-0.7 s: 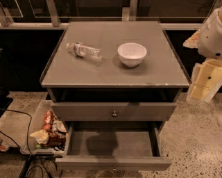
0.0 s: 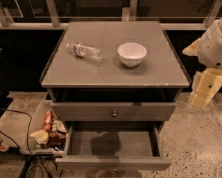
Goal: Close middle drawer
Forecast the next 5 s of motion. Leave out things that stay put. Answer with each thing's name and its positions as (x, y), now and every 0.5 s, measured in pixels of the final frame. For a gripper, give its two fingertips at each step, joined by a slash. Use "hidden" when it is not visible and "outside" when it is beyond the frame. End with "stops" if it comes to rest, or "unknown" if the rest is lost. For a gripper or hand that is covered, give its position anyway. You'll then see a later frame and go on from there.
robot gripper: (193, 109)/(183, 52) (186, 119)/(180, 87) (179, 130)/(178, 122) (175, 133)/(175, 124) (164, 142)/(164, 135) (156, 147)/(156, 143) (154, 146)/(155, 142) (150, 149)/(151, 144) (143, 159)/(144, 155) (138, 169)/(139, 165) (137, 173)/(138, 169)

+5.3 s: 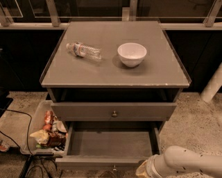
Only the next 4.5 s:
gray middle drawer: (114, 148) (114, 148) (114, 148) (114, 146) (114, 140) (114, 136) (114, 133) (114, 131) stops
robot gripper: (136, 175)/(137, 171) (136, 171)/(137, 167) (136, 170)/(137, 166) (136, 172)/(137, 163) (135, 177)/(139, 153) (133, 165)/(136, 153) (134, 156)/(135, 151) (134, 151)/(135, 148) (134, 151)/(135, 148) (133, 154)/(135, 145)

